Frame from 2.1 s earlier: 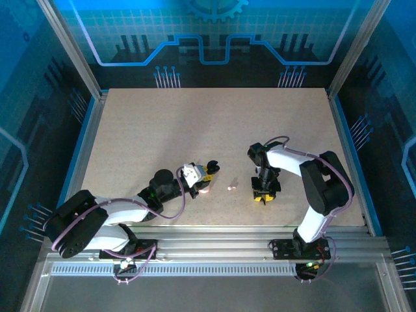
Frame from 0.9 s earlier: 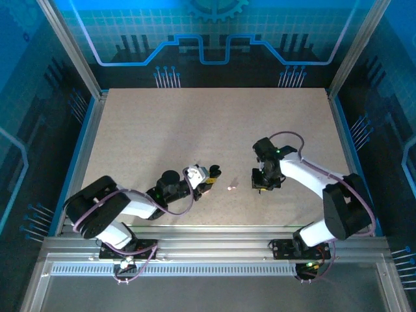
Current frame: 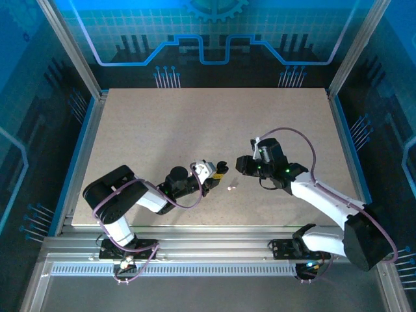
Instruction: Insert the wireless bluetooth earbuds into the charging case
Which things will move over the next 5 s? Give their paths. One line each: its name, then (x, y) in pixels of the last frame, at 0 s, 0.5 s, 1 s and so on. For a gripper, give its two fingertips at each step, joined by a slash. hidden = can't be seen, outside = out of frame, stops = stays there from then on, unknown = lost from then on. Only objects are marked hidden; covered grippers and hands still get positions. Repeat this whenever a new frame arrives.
black charging case: (222, 168) (222, 167) (222, 165) (221, 162) stops
robot's right gripper: (237, 163)/(241, 164) (227, 159)/(231, 160) (225, 158)/(228, 158) (225, 157)/(228, 157) (224, 157)/(228, 157) (223, 157)/(227, 157) (222, 157)/(226, 156) (223, 158)/(227, 157) (223, 162)/(226, 161) (224, 162)/(228, 160) (226, 159)/(230, 158)

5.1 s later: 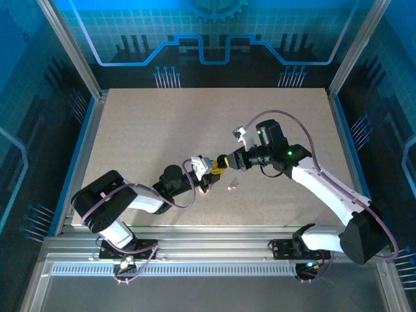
black earbud: (224, 162) (224, 162) (224, 161) hidden hidden hidden (266, 167) stops
robot's right gripper: (226, 160)/(229, 158) (227, 159)/(235, 154) (226, 160)/(234, 156) (230, 159)/(238, 155) (234, 160)/(242, 158) (261, 161)/(271, 162) (262, 159)/(270, 160) (261, 160)/(267, 161) (258, 162)/(263, 163) (257, 168)/(262, 168) (257, 162)/(264, 162)

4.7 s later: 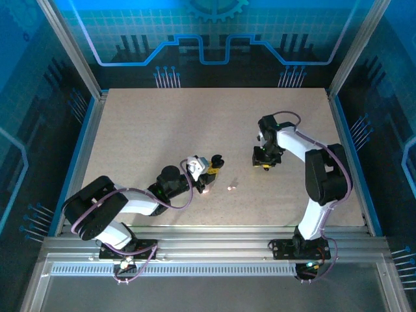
black earbud: (266, 168) (266, 168) (266, 168) (264, 169) (261, 175) (259, 178) (260, 178) (260, 178) (261, 177) (259, 172) hidden
robot's right gripper: (257, 165)/(263, 166) (257, 163)/(264, 164) (258, 165)/(264, 165) (257, 166)/(263, 166) (257, 170)/(263, 170) (259, 172)/(264, 170) (256, 175)/(261, 172) (256, 179)/(261, 176) (258, 178)/(260, 176) (257, 168)/(259, 167) (249, 159)/(251, 159)

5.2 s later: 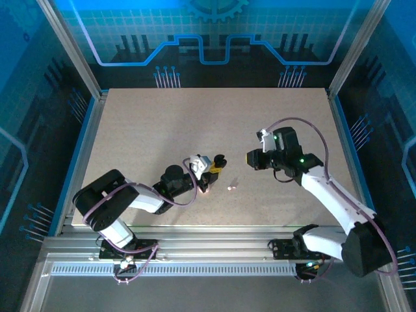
black charging case: (220, 161) (221, 160) (221, 159) (221, 158) (221, 157) (221, 157) (221, 157) (216, 157) (210, 156) (203, 155) (198, 158)
robot's left gripper: (219, 166)/(220, 168) (221, 164)/(223, 167) (221, 163)/(223, 166) (221, 162)/(223, 164) (221, 161)/(223, 164) (221, 162)/(223, 164) (221, 162)/(223, 164) (221, 162)/(223, 164) (217, 158)/(219, 160) (203, 160)/(206, 162) (197, 162)/(200, 164)
robot's right gripper: (247, 157)/(249, 157) (230, 156)/(232, 155) (225, 152)/(227, 151) (224, 152)/(226, 152) (225, 153)/(227, 152) (225, 154)/(228, 153) (225, 155)/(228, 155) (225, 156)/(229, 154) (231, 167)/(237, 167) (232, 214)/(241, 213) (225, 219)/(234, 218)

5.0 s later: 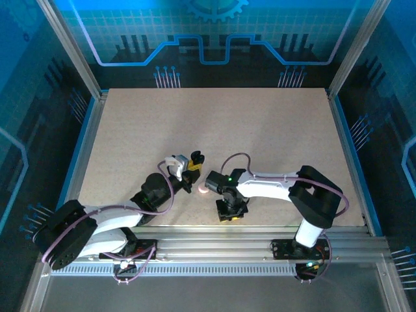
black charging case: (198, 158) (196, 159) (196, 159) (196, 159) (195, 159) (194, 159) (187, 160) (177, 163) (174, 166) stops
black earbud: hidden hidden (241, 207) hidden hidden (232, 204) stops
robot's left gripper: (197, 162)/(200, 164) (196, 163)/(198, 165) (195, 163)/(198, 165) (195, 163)/(198, 165) (195, 164)/(198, 165) (194, 163)/(197, 165) (188, 162)/(191, 164) (177, 168)/(179, 170) (175, 171)/(177, 173) stops
robot's right gripper: (225, 219)/(233, 218) (230, 217)/(235, 216) (236, 206)/(245, 205) (237, 210)/(246, 210) (236, 210)/(243, 210) (227, 203)/(232, 203) (230, 184)/(236, 181) (234, 191)/(235, 185) (230, 202)/(229, 195) (230, 203)/(229, 197) (229, 201)/(229, 199)

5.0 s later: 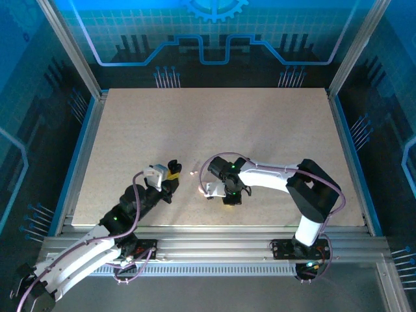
black charging case: (174, 167) (182, 170) (194, 173) (199, 170) stops
black earbud: (230, 204) (223, 193) (213, 176) (204, 168) (201, 166) (200, 165) (201, 165) (201, 166) stops
robot's left gripper: (175, 172)/(177, 173) (181, 175)/(184, 176) (193, 178)/(196, 180) (198, 174)/(200, 176) stops
robot's right gripper: (229, 201)/(229, 199) (225, 188)/(225, 186) (216, 171)/(216, 169) (206, 166)/(207, 164) (203, 164)/(204, 162) (203, 162)/(204, 160) (204, 163)/(205, 161) (204, 165)/(205, 161) stops

